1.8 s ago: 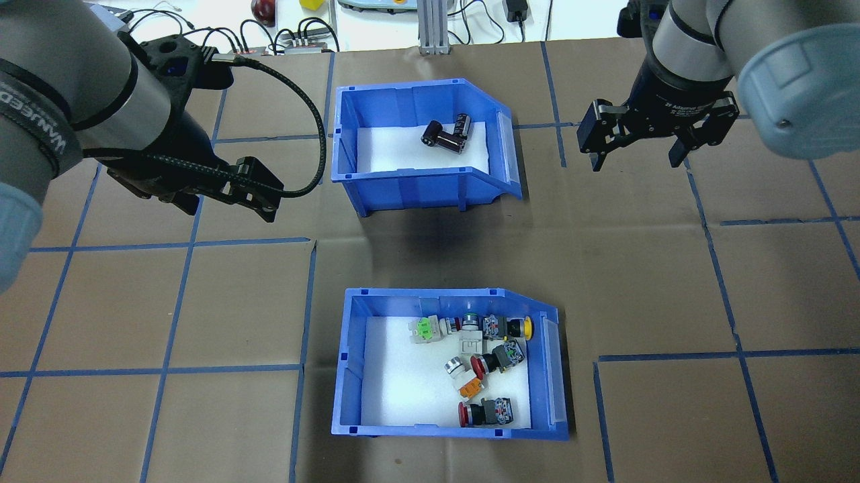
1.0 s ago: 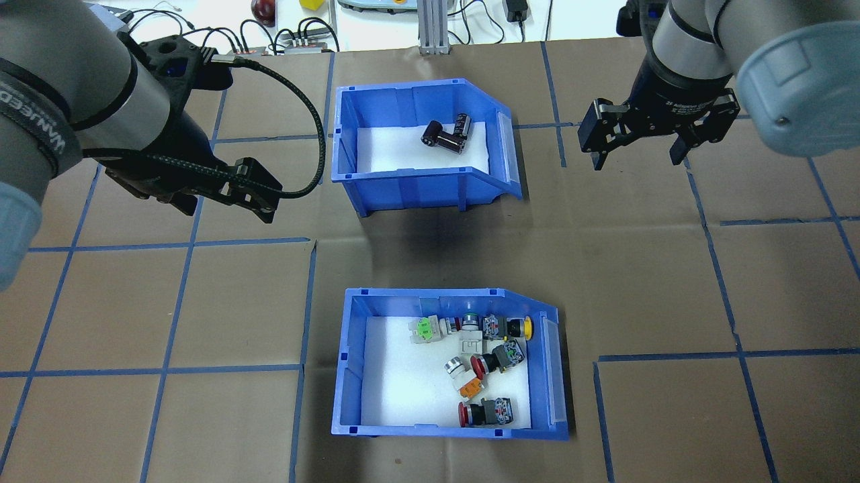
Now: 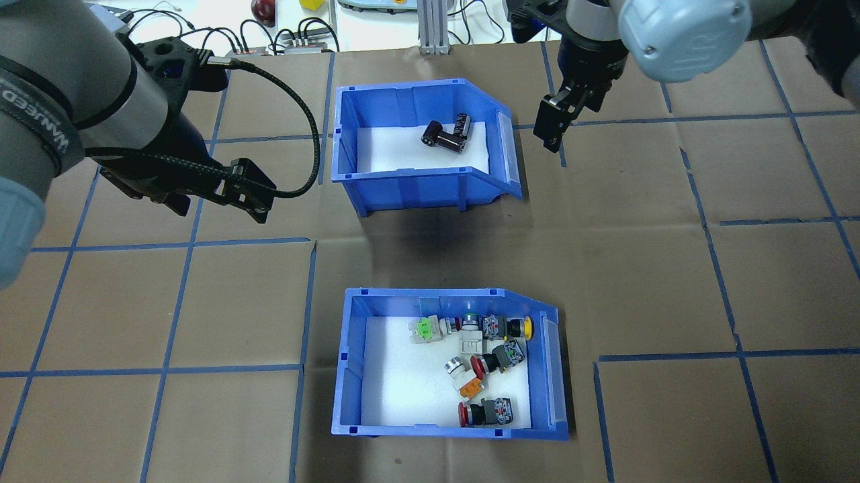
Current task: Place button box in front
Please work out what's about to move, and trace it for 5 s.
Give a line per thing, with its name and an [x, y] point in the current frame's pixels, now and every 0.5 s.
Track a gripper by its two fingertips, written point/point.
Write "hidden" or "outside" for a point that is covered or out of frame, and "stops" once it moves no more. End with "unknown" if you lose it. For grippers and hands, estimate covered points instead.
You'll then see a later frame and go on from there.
blue bin with push buttons: [450, 364] [450, 364] [450, 364] [450, 364] [450, 364] [450, 364] [450, 364] [450, 360] [441, 323] [420, 223] [427, 136]
blue bin with black capacitors: [426, 146] [426, 146] [426, 146] [426, 146] [426, 146] [422, 139] [437, 111] [530, 80] [635, 78] [696, 119] [707, 157]
robot's left gripper: [191, 210]/[263, 216] [229, 278]/[296, 250] [280, 406]/[318, 342] [335, 479]/[352, 406] [381, 482]/[388, 408] [414, 482]/[419, 412] [424, 441]/[425, 419] [429, 426]/[429, 425] [424, 393]/[424, 393] [380, 278]/[380, 278] [395, 174]/[395, 174]
robot's right gripper: [549, 147]/[587, 110] [477, 148]/[487, 102] [418, 161]/[422, 115] [402, 192]/[403, 150] [406, 195]/[407, 178] [406, 184]/[407, 180] [417, 152]/[417, 149] [514, 111]/[514, 108] [626, 113]/[626, 110] [697, 157]/[696, 154] [717, 206]/[716, 202]

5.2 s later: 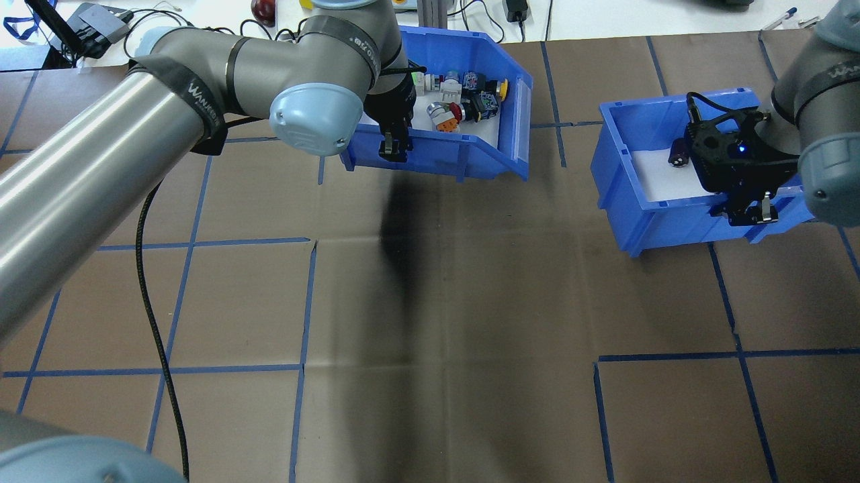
blue bin with push buttons: [437, 102] [442, 103] [449, 113] [453, 126] [451, 133] [449, 141] stops
blue bin with black capacitors: [704, 172] [703, 189] [701, 233] [675, 265] [623, 269] [556, 284] [521, 300] [503, 311] [500, 318] [497, 323] [496, 329]
robot's left gripper: [408, 149]/[408, 149] [421, 144]/[421, 144] [431, 154]/[431, 153] [436, 167]/[436, 165] [435, 189]/[434, 148] [428, 183]/[430, 140] [320, 172]/[357, 127] [215, 172]/[289, 150] [192, 203]/[267, 211] [201, 223]/[273, 233] [186, 218]/[260, 229]
robot's right gripper: [717, 216]/[715, 212] [713, 235]/[712, 232] [703, 286]/[702, 282] [676, 324]/[675, 319] [614, 333]/[613, 328] [540, 346]/[540, 341] [503, 366]/[502, 361] [488, 377]/[488, 372] [484, 385]/[483, 376] [482, 417]/[479, 353] [480, 401]/[477, 335]

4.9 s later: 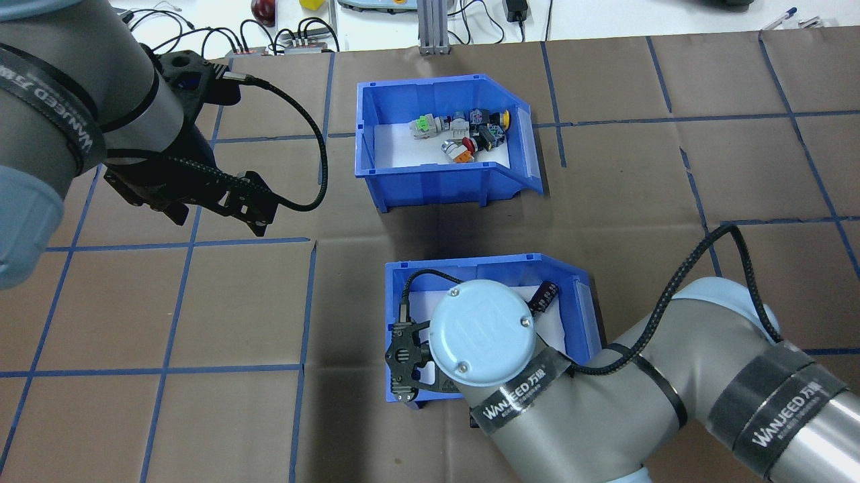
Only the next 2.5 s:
robot's right gripper: [480, 404]/[477, 337] [492, 344]/[497, 277] [560, 263]/[590, 210] [608, 204]/[668, 175] [613, 189]/[684, 183] [604, 177]/[676, 179]

